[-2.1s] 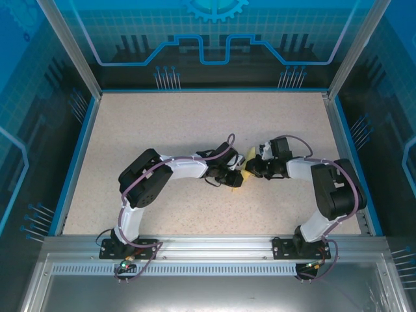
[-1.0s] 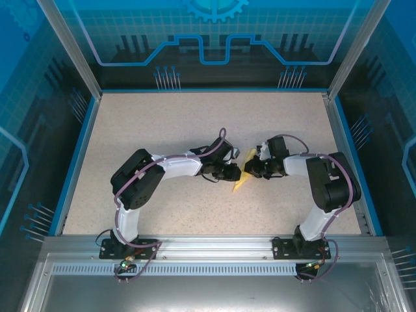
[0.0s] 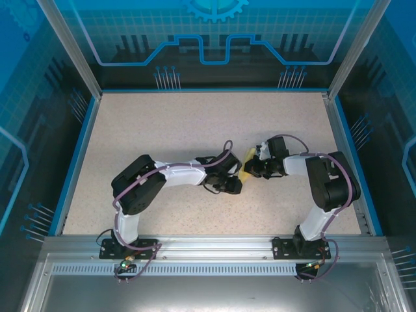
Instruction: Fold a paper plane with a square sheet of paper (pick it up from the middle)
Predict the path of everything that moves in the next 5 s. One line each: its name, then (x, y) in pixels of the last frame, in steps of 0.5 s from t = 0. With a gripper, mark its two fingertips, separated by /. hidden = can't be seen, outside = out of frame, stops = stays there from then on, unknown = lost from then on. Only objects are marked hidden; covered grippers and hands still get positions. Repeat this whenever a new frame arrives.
robot's left gripper: (233, 190)/(238, 191) (227, 189)/(233, 191) (230, 188)/(234, 189) (232, 188)/(232, 189) (228, 185)/(228, 185) (225, 183)/(228, 185) (227, 173)/(231, 175) (227, 178)/(229, 178) (229, 181)/(230, 181) stops

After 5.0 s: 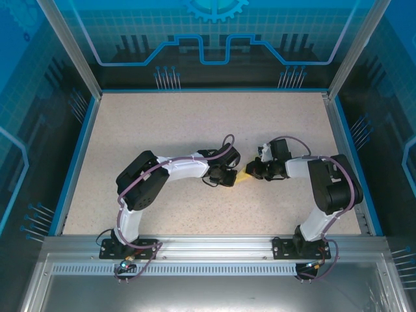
robot's right gripper: (245, 172)/(246, 172) (240, 171)/(241, 172) (236, 173)/(236, 174) (237, 174)/(238, 174) (245, 169)/(246, 170) (250, 165)/(251, 166) (255, 160)/(255, 160) (262, 153)/(263, 153) (269, 143)/(270, 143) (243, 162)/(244, 162) (249, 157)/(249, 158)

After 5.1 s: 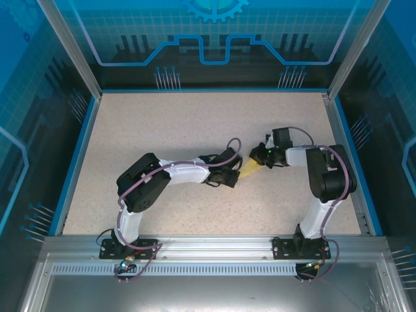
yellow paper plane: (251, 166) (251, 166) (248, 167) (244, 168) (243, 169) (243, 169) (243, 169) (242, 168) (241, 169) stops
robot's left gripper: (230, 179)/(231, 180) (229, 180)/(230, 180) (229, 180)/(230, 180) (223, 183)/(230, 186) (225, 173)/(234, 178) (227, 172)/(233, 176) stops
robot's right gripper: (250, 156)/(251, 157) (251, 155)/(251, 156) (264, 147)/(264, 148) (265, 146)/(267, 148) (264, 157)/(267, 160) (260, 160)/(264, 164) (251, 169)/(255, 173) (242, 172)/(248, 177) (234, 173)/(240, 178) (233, 172)/(237, 177) (232, 173)/(234, 176)

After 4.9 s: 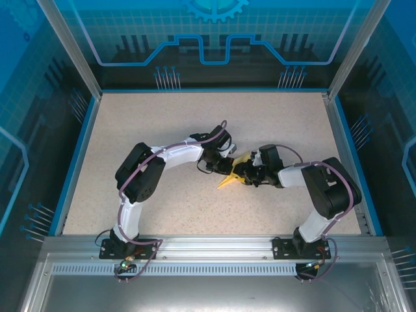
yellow paper plane: (239, 169) (238, 168) (238, 165) (238, 164) (237, 166) (235, 169) (239, 166) (239, 164) (236, 163) (232, 163) (228, 162)
robot's left gripper: (229, 173)/(229, 173) (228, 173)/(228, 173) (225, 171)/(227, 171) (224, 174)/(229, 175) (212, 173)/(220, 174) (198, 166)/(211, 168) (182, 157)/(198, 158) (181, 157)/(197, 158) (182, 158)/(198, 159) (191, 164)/(205, 164) (181, 148)/(198, 149)
robot's right gripper: (232, 173)/(235, 176) (232, 174)/(233, 175) (234, 172)/(234, 172) (238, 172)/(238, 172) (235, 175)/(237, 175) (228, 173)/(237, 172) (233, 166)/(244, 166) (235, 171)/(245, 167) (224, 164)/(233, 160) (222, 163)/(228, 162) (243, 145)/(254, 143)

